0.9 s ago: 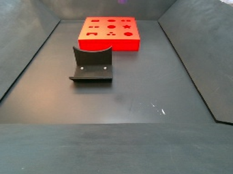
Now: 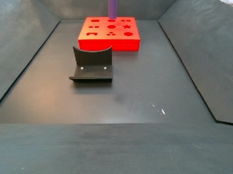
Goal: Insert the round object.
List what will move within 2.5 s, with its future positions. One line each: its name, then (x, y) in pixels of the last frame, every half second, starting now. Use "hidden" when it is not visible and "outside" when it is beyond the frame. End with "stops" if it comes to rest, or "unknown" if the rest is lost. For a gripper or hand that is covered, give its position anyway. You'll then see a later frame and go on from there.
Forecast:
purple cylinder: (112, 9) (109, 11) (110, 13) (112, 14) stops

